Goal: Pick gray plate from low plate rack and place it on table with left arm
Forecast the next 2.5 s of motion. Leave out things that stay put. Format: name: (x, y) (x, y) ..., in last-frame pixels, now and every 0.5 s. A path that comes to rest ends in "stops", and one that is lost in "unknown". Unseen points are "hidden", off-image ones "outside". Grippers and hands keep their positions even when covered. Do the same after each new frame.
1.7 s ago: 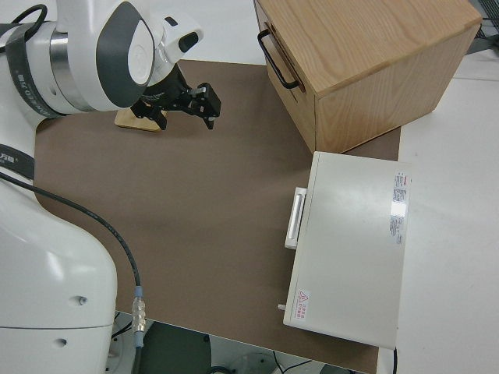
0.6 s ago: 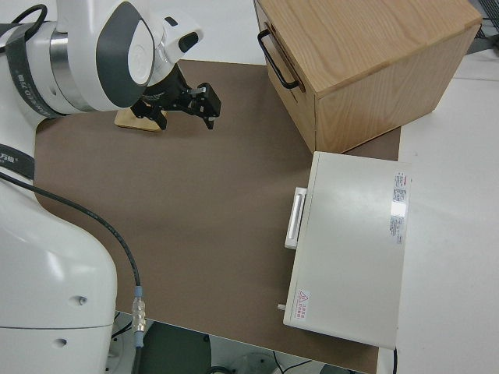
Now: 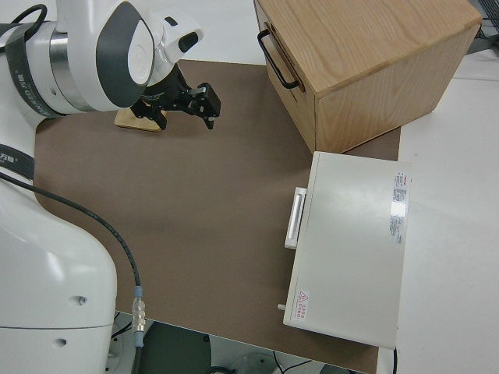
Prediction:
gray plate: hidden hidden (29, 186) (34, 188) (39, 190) (41, 191)

